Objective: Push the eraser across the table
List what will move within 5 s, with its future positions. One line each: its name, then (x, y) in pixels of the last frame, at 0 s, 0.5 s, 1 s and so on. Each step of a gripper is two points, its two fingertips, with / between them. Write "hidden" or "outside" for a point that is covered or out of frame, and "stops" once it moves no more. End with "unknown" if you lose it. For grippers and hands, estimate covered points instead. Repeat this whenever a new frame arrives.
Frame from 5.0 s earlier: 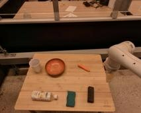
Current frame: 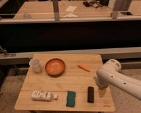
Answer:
robot gripper: (100, 97)/(102, 97) (100, 97)/(102, 96) (99, 97)/(101, 96) (99, 97)/(101, 96) (98, 96)/(100, 96) (97, 96)/(99, 96) (97, 96)/(99, 96) (96, 96)/(98, 96) (96, 96)/(97, 95) (95, 96)/(97, 95) (95, 96)/(96, 95)

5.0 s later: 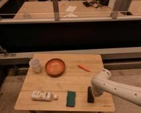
black eraser: (91, 95) (90, 94) (89, 93) (88, 92) (87, 92) (86, 91) (86, 90) (85, 90) (84, 89) (83, 88) (82, 88)
robot gripper: (95, 96)/(96, 95) (93, 95)/(95, 94) (92, 94)/(94, 94) (91, 94)/(93, 93) (90, 93)/(92, 92) (89, 92)/(91, 92) (88, 91)/(90, 91) (87, 91)/(89, 90) (86, 90)/(87, 90) (85, 89)/(86, 89) (84, 89)/(85, 88)

